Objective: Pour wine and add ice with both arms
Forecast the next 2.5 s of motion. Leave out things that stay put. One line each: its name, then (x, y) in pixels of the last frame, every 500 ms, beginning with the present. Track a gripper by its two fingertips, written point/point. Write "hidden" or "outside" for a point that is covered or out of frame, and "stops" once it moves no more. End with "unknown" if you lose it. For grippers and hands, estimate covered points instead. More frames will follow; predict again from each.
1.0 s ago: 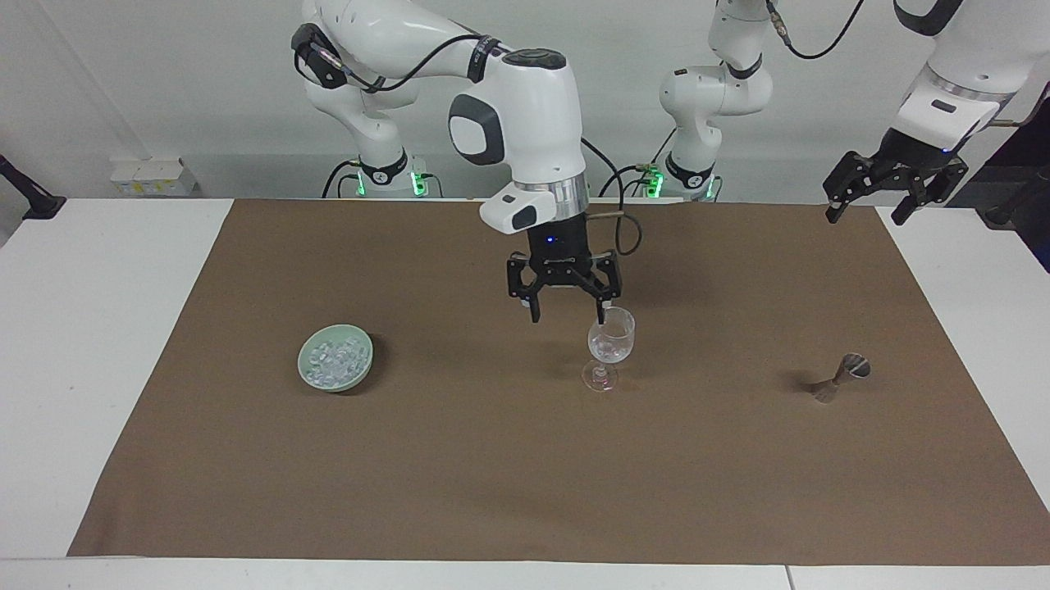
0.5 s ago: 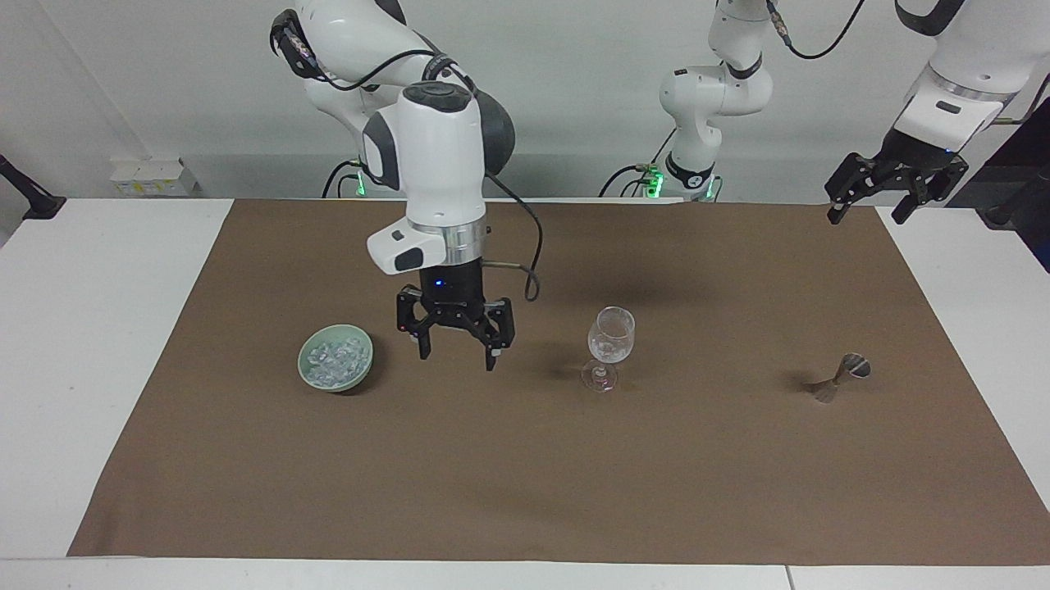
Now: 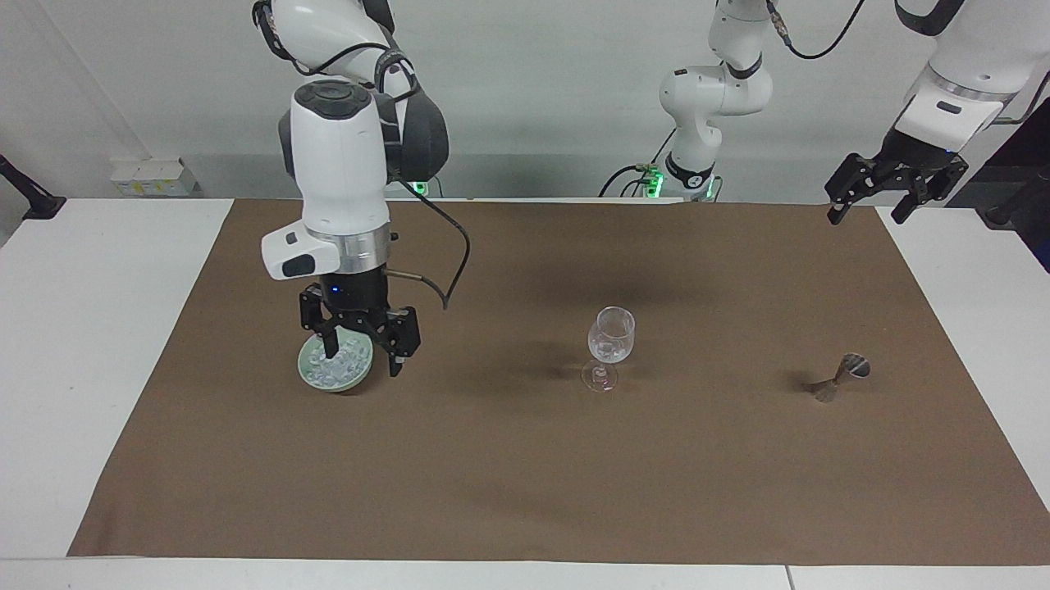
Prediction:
robot's right gripper: (336, 354)/(394, 371) (250, 297)/(307, 314) (215, 243)/(271, 257) (197, 222)/(253, 229) (198, 216)/(255, 223) (201, 208)/(258, 214)

